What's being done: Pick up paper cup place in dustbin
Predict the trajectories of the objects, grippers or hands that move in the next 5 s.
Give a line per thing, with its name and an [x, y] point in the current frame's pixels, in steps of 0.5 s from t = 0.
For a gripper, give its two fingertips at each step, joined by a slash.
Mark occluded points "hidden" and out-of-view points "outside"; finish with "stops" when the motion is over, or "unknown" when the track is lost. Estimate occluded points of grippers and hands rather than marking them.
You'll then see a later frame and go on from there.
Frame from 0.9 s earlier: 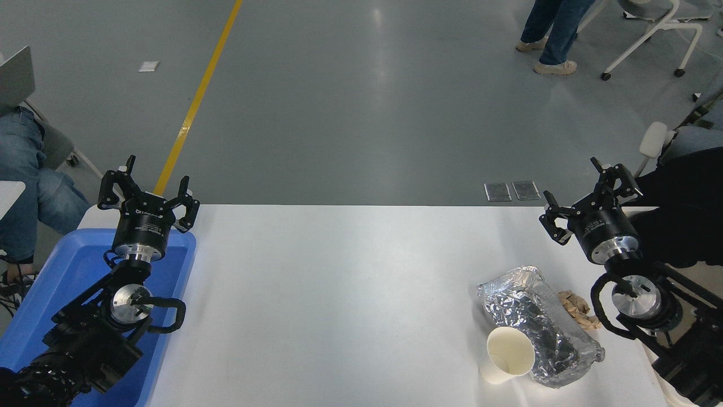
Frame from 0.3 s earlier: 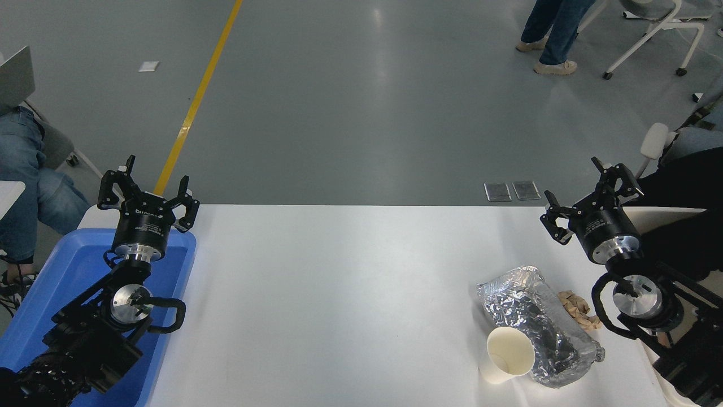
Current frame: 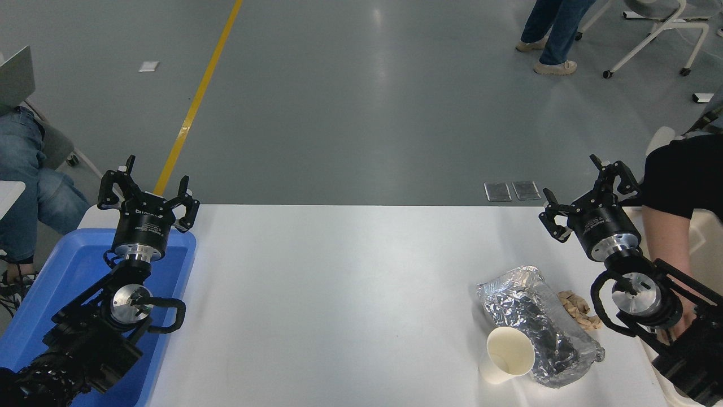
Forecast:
white paper cup: [507, 355] [507, 355] [507, 355] [507, 355] [507, 355] [507, 355] [507, 355] [507, 355] [505, 351] [490, 327] [462, 263]
robot's right gripper: [588, 158]/[546, 189] [581, 133]/[542, 169] [533, 114]/[525, 160] [500, 147]/[534, 179] [494, 220]/[545, 225] [505, 283]/[560, 280] [525, 328]/[578, 324] [514, 348]/[560, 346] [529, 358]/[529, 358] [509, 335]/[509, 335] [472, 268]/[472, 268]

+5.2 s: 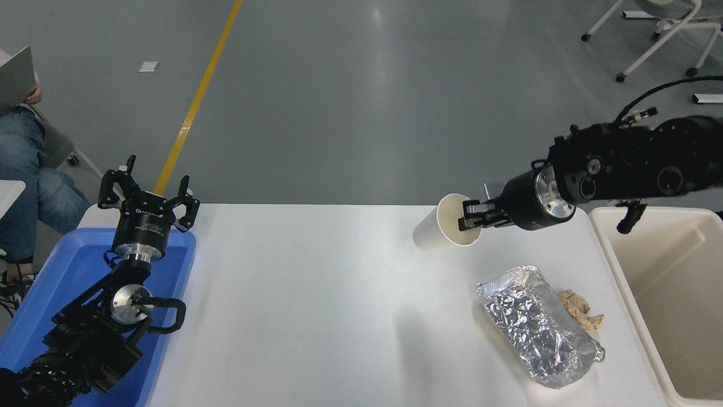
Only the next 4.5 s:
white paper cup: [447, 224] [457, 123] [533, 68] [609, 102] [670, 181] [691, 232] [697, 274] hidden hidden hidden
robot's right gripper: [464, 228]/[464, 228] [473, 138]/[473, 138] [546, 60]/[546, 60] [629, 115]/[629, 115] [685, 188]/[685, 188] [703, 254]/[703, 254] [697, 271]/[718, 315] [685, 247]/[707, 289] [594, 149]/[624, 181] [489, 153]/[532, 170]

